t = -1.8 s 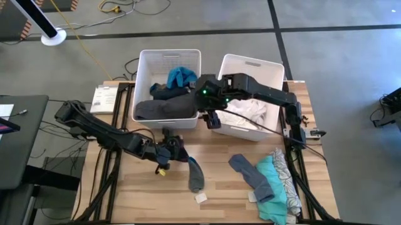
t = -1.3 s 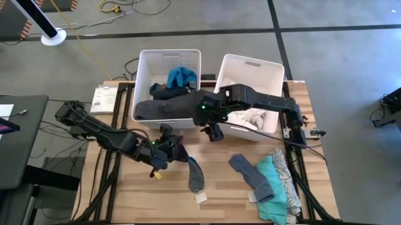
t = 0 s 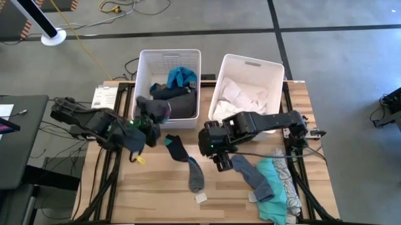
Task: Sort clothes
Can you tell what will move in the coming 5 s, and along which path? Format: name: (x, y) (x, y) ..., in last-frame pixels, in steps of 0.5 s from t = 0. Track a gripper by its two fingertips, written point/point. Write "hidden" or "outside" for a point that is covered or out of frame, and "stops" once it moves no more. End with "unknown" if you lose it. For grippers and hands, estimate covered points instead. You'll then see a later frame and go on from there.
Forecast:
dark sock with purple and teal patches: (155, 109) (148, 96) (152, 90) (155, 81) (157, 76) (160, 76) (161, 77) (159, 81) stops
robot's left gripper: (167, 114)/(167, 114) (150, 91)/(150, 91) (155, 86)/(155, 86) (159, 74)/(159, 74) (164, 73)/(164, 74) (161, 68)/(161, 68) (163, 74)/(164, 78) (160, 69)/(164, 76) (160, 76)/(163, 84) (165, 82)/(167, 91) (167, 87)/(169, 96)
robot's right gripper: (210, 158)/(207, 146) (217, 176)/(213, 163) (223, 190)/(219, 176) (228, 194)/(225, 181) (221, 172)/(222, 161) (217, 148)/(220, 140) (219, 152)/(221, 144) (206, 162)/(206, 153) (187, 165)/(187, 155) (182, 169)/(181, 160) (182, 162)/(183, 155)

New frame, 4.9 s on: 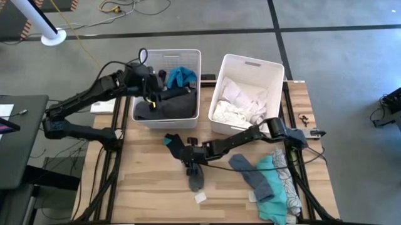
navy sock with teal heel: (175, 147) (175, 149) (180, 152) (185, 155) (189, 156) (189, 157) (189, 157) (189, 158) (190, 156) (192, 143) (195, 139)
gray sock with white tag: (195, 175) (195, 174) (202, 173) (209, 171) (215, 174) stops
robot's left gripper: (167, 86)/(169, 95) (169, 90)/(170, 99) (164, 96)/(164, 106) (162, 107)/(161, 118) (164, 111)/(163, 121) (167, 117)/(166, 128) (171, 124)/(168, 134) (172, 126)/(170, 137) (172, 131)/(169, 141) (176, 140)/(172, 151) (189, 141)/(187, 152)
robot's right gripper: (182, 162)/(183, 155) (183, 161)/(183, 159) (185, 162)/(185, 161) (187, 159)/(187, 159) (195, 166)/(194, 160) (192, 165)/(191, 159) (193, 169)/(192, 159) (193, 164)/(193, 164) (193, 157)/(193, 157) (196, 142)/(196, 142) (196, 138)/(196, 138)

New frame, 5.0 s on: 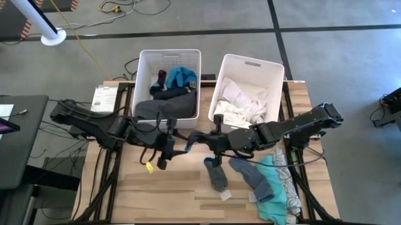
navy sock with teal heel: (195, 139) (193, 139) (192, 140) (190, 134) (181, 111) (171, 84) (164, 77) (160, 75) (159, 78) stops
robot's left gripper: (189, 141)/(187, 152) (192, 136)/(190, 147) (191, 139)/(191, 142) (189, 133)/(189, 133) (181, 103)/(181, 103) (166, 69)/(166, 69) (158, 67)/(158, 67) (156, 66)/(158, 70) (156, 63)/(160, 69) (167, 75)/(170, 82) (179, 110)/(179, 118)
robot's right gripper: (196, 138)/(196, 138) (196, 138)/(196, 138) (197, 140)/(197, 139) (199, 141)/(199, 139) (205, 136)/(207, 124) (212, 147)/(214, 135) (219, 157)/(221, 145) (224, 165)/(225, 152) (224, 165)/(225, 152) (226, 174)/(226, 162) (224, 187)/(222, 175)

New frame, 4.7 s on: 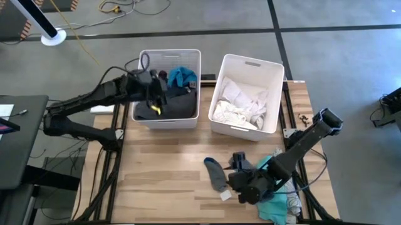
gray sock with white tag: (216, 174) (215, 173) (215, 172) (214, 171) (214, 169) (209, 168) (205, 167) (202, 168) (199, 168) (194, 164) (191, 161)
robot's left gripper: (173, 87)/(175, 94) (180, 122)/(178, 130) (185, 147)/(182, 155) (186, 157)/(183, 164) (189, 161)/(186, 168) (188, 162)/(185, 169) (188, 161)/(185, 168) (188, 161)/(185, 168) (188, 161)/(185, 168) (187, 161)/(185, 168) (188, 157)/(185, 164)
robot's right gripper: (226, 182)/(224, 169) (222, 185)/(220, 174) (219, 184)/(217, 174) (217, 180)/(216, 173) (215, 175)/(215, 175) (211, 174)/(211, 174) (207, 172)/(207, 172) (204, 172)/(204, 172) (201, 170)/(201, 170) (194, 164)/(194, 164) (188, 158)/(188, 158)

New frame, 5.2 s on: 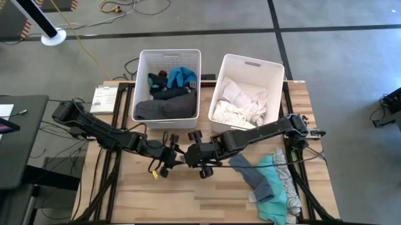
gray sock with white tag: (190, 161) (188, 157) (187, 153) (185, 149) (186, 150) (186, 151) (186, 151) (183, 147) (180, 143) (178, 131) (173, 105)
robot's left gripper: (188, 156)/(186, 163) (190, 153)/(189, 159) (183, 142)/(182, 149) (178, 139)/(177, 146) (178, 140)/(178, 146) (178, 140)/(178, 146) (178, 140)/(178, 146) (178, 140)/(178, 146) (179, 134)/(179, 140) (179, 130)/(179, 130) (168, 99)/(169, 99)
robot's right gripper: (189, 157)/(189, 156) (190, 154)/(190, 154) (187, 148)/(187, 148) (187, 147)/(187, 146) (188, 147)/(188, 147) (188, 147)/(188, 147) (189, 148)/(189, 148) (184, 143)/(184, 143) (179, 140)/(179, 140) (179, 135)/(179, 134) (184, 127)/(183, 114)

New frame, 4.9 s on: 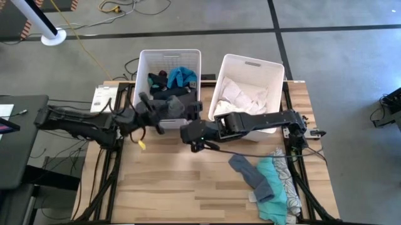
gray sock with white tag: (174, 108) (169, 94) (165, 84) stops
robot's left gripper: (171, 105)/(171, 105) (162, 84)/(162, 84) (159, 80)/(160, 83) (161, 73)/(165, 80) (167, 81)/(169, 91) (176, 116)/(173, 127) (179, 142)/(175, 152) (177, 158)/(171, 168) (174, 166)/(168, 175) stops
robot's right gripper: (182, 129)/(182, 118) (198, 134)/(198, 122) (215, 149)/(215, 136) (224, 166)/(223, 153) (229, 179)/(229, 165) (236, 175)/(238, 163) (235, 172)/(238, 162) (227, 175)/(231, 164) (211, 180)/(216, 169) (201, 178)/(206, 168) (197, 171)/(203, 161)

